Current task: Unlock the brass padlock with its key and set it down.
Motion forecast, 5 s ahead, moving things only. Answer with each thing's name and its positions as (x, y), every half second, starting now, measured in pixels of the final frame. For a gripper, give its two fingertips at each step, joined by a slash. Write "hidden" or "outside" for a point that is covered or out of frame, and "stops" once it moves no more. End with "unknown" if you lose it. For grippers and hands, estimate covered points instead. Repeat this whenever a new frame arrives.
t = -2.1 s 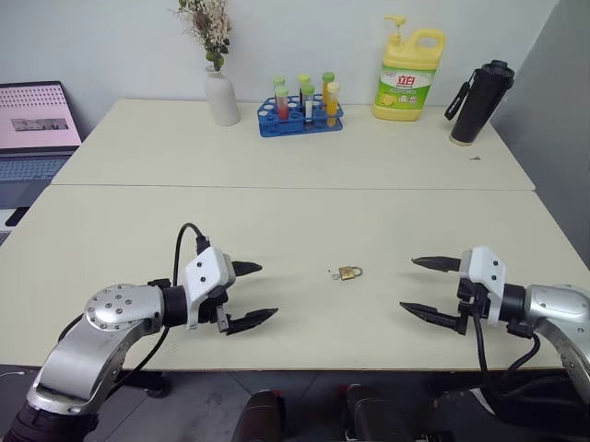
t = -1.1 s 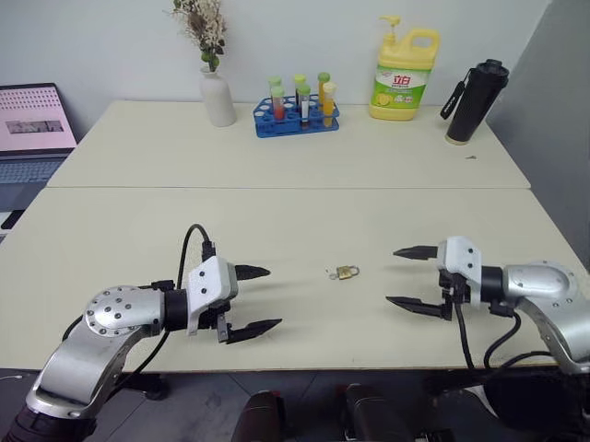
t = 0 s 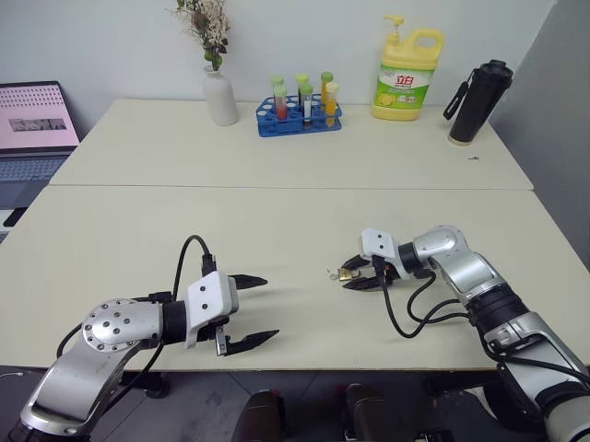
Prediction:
brass padlock: (349, 273) (369, 271) (373, 249) (362, 233) (359, 235) (357, 239) (355, 241) (354, 239) (356, 233) (357, 230) (354, 228)
small silver key: (336, 276) (353, 270) (358, 247) (346, 232) (342, 235) (341, 239) (339, 241) (338, 238) (339, 233) (339, 230) (336, 228)
left gripper: (268, 282)/(280, 331) (279, 255)/(297, 298) (318, 245)/(327, 285) (333, 226)/(342, 263) (339, 228)/(346, 250) (344, 237)/(346, 240) (342, 239)/(343, 242) (341, 236)/(342, 239) (341, 230)/(342, 238) (330, 218)/(339, 251) (340, 209)/(352, 240)
right gripper: (341, 267)/(342, 286) (361, 264)/(360, 278) (367, 239)/(366, 255) (358, 224)/(355, 240) (354, 226)/(352, 243) (352, 230)/(351, 247) (351, 232)/(349, 248) (349, 230)/(347, 246) (352, 224)/(349, 241) (352, 220)/(350, 238) (348, 218)/(347, 237)

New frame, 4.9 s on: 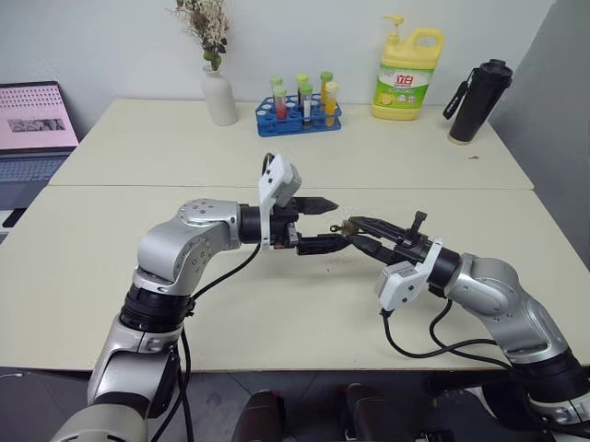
brass padlock: (354, 227) (353, 228) (355, 234) (355, 234) (358, 241) (357, 244) (355, 253) (353, 258) (351, 261) (344, 271) (346, 274)
small silver key: (336, 228) (336, 228) (337, 233) (337, 232) (340, 237) (339, 242) (335, 249) (334, 253) (332, 255) (327, 266) (329, 272)
left gripper: (338, 206)/(351, 241) (348, 220)/(353, 236) (350, 230)/(356, 238) (347, 230)/(353, 239) (350, 234)/(356, 246) (350, 238)/(355, 250) (347, 246)/(352, 259) (345, 249)/(350, 263) (343, 250)/(349, 264) (337, 263)/(343, 273) (342, 270)/(347, 275)
right gripper: (348, 218)/(347, 237) (348, 219)/(348, 239) (349, 225)/(348, 244) (376, 228)/(367, 257) (364, 238)/(363, 245) (365, 240)/(364, 246) (365, 246)/(365, 250) (362, 255)/(362, 259) (366, 262)/(367, 270) (384, 277)/(380, 302) (379, 268)/(369, 318)

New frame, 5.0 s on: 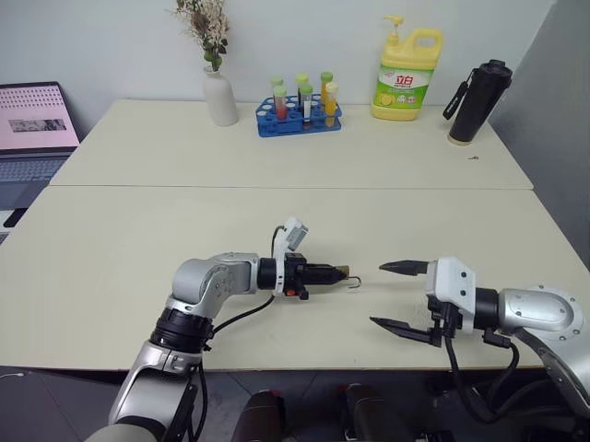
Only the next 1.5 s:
small silver key: (329, 272) (325, 275) (322, 283) (325, 283)
left gripper: (342, 270)/(347, 275) (347, 270)/(352, 274) (294, 227)/(309, 250) (268, 252)/(281, 284)
right gripper: (379, 268)/(369, 318) (379, 264)/(368, 312) (381, 263)/(370, 311) (389, 271)/(383, 319)

